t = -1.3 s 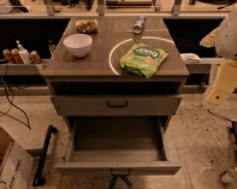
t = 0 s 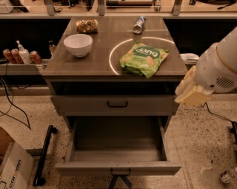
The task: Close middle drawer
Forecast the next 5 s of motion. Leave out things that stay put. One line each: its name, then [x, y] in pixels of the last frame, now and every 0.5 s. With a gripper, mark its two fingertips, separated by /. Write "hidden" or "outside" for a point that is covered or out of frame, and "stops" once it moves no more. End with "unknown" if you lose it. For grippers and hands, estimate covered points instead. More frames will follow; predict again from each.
robot gripper: [176, 92]/[176, 100] [169, 106]/[169, 113] [162, 120]/[162, 125] [156, 133]/[157, 138] [151, 147]/[152, 152] [147, 161]/[147, 165] [145, 172]/[145, 175] [145, 175]/[145, 179] [142, 176]/[143, 180] [141, 176]/[141, 179] [139, 176]/[140, 179]

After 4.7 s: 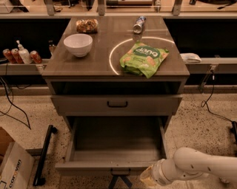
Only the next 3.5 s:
gray drawer with black handle: [118, 146] [118, 141] [118, 135] [118, 133] [118, 129] [118, 125] [118, 121] [118, 118]
robot gripper: [140, 176]/[141, 179] [139, 171]/[140, 174] [139, 163]/[139, 166] [138, 158]/[138, 161] [138, 158]/[138, 160] [137, 147]/[138, 149] [138, 138]/[136, 148] [140, 131]/[133, 151]

